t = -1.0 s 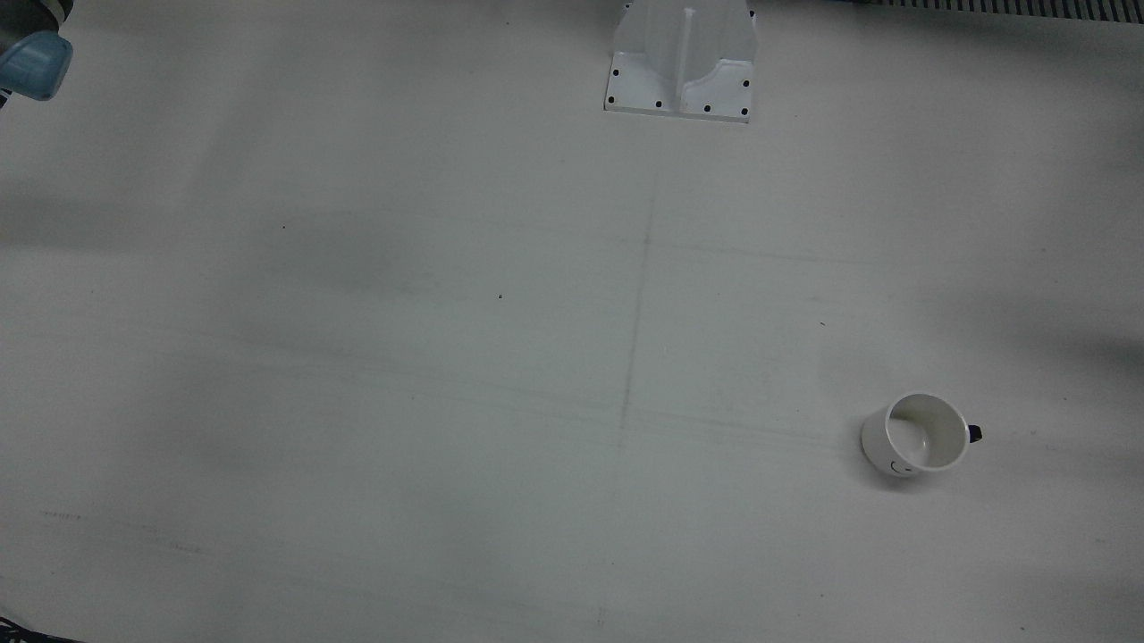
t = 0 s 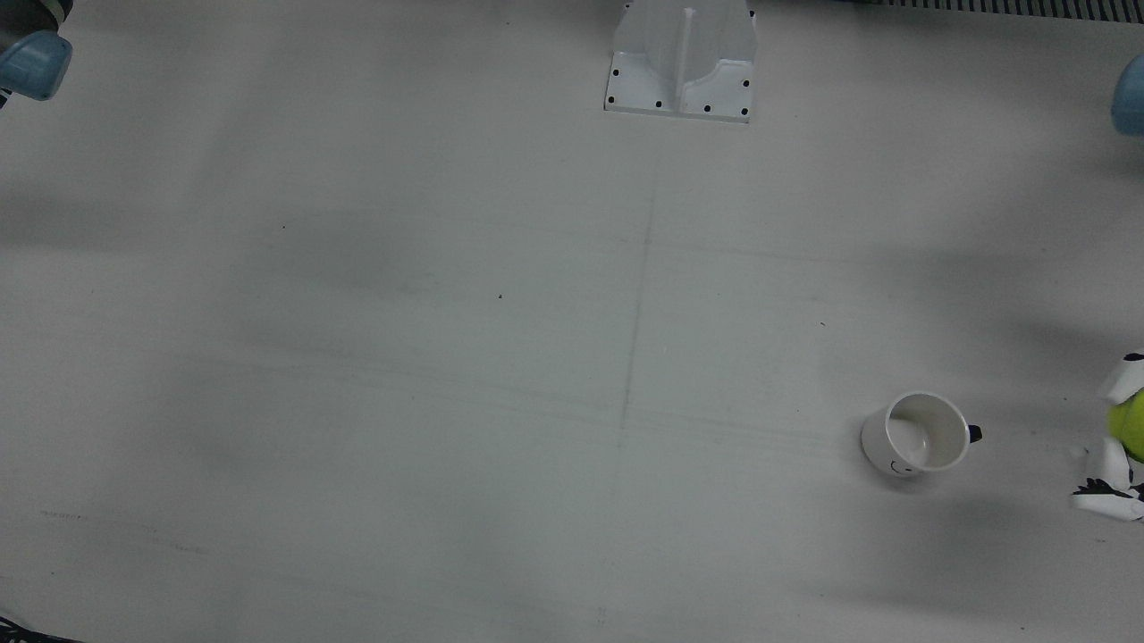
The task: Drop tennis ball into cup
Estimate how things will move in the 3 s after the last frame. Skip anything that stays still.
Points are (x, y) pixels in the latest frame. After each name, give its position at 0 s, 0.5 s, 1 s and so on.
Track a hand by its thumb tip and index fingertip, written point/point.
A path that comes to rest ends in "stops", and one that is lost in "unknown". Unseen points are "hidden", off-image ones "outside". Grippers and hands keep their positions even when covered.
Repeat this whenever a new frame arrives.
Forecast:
yellow-green tennis ball: (1142, 423) (1109, 414) (1074, 406) (1027, 405) (961, 420) (909, 434) (913, 441)
five-fingered robot hand: (1105, 395)/(1106, 441) (1067, 387)/(1066, 432) (1030, 380)/(1025, 422) (1005, 368)/(995, 433) (1001, 347)/(985, 478) (997, 330)/(976, 514) outside

